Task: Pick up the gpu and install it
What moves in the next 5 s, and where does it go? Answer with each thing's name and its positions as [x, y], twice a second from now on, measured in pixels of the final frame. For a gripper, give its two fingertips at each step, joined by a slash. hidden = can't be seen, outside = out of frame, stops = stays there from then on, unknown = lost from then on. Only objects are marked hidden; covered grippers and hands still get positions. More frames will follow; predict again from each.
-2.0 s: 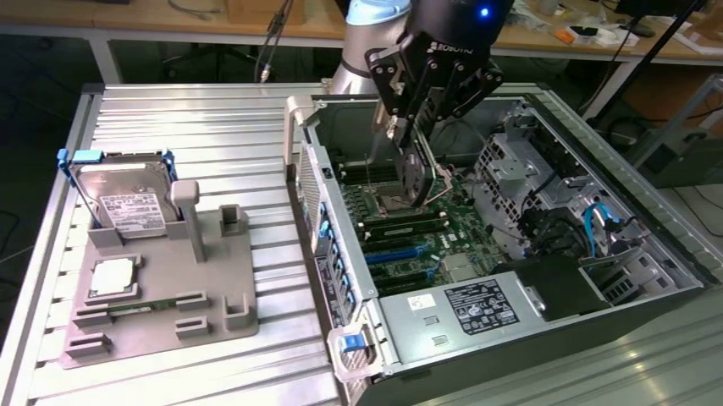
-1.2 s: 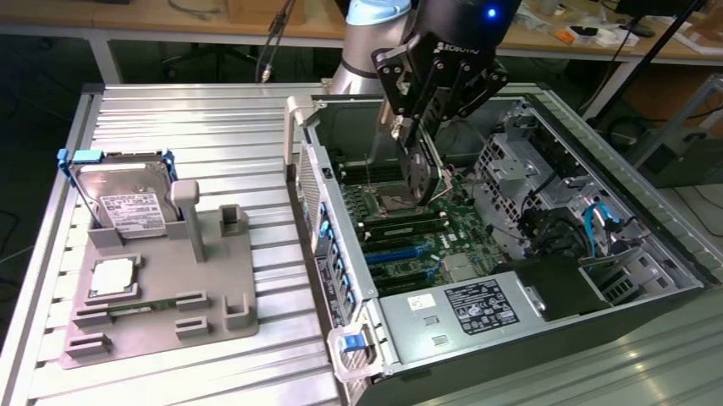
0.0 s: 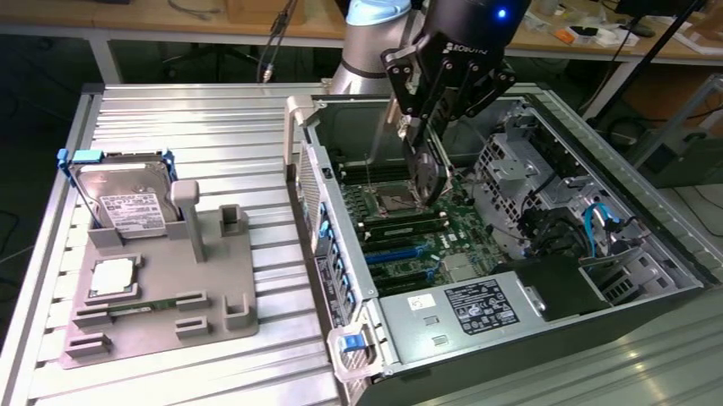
graphics card with fan: [423, 156] [425, 156] [428, 156] [432, 155] [436, 154] [439, 154] [443, 153] [446, 153] [449, 153] [452, 152] [455, 152]
gripper: [428, 140]/[414, 140] [431, 140]/[417, 140] [435, 139]/[421, 139] [438, 139]/[425, 139] [442, 139]/[428, 139] [446, 139]/[432, 139] [449, 139]/[436, 138] [453, 138]/[439, 138] [457, 138]/[443, 138] [460, 138]/[446, 138] [464, 138]/[450, 137]

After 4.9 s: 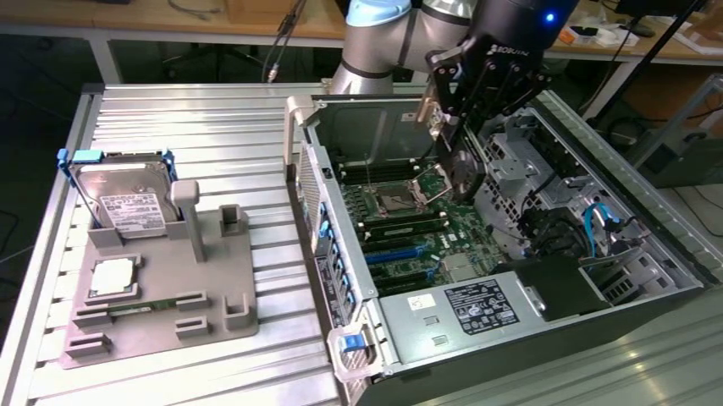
graphics card with fan: [455, 152] [456, 152] [457, 152] [458, 152] [461, 151] [465, 150] [468, 148] stops
gripper: [463, 138]/[449, 137] [465, 137]/[452, 137] [465, 137]/[452, 137] [466, 137]/[452, 137] [469, 137]/[456, 137] [473, 137]/[460, 137] [477, 137]/[464, 136] stops

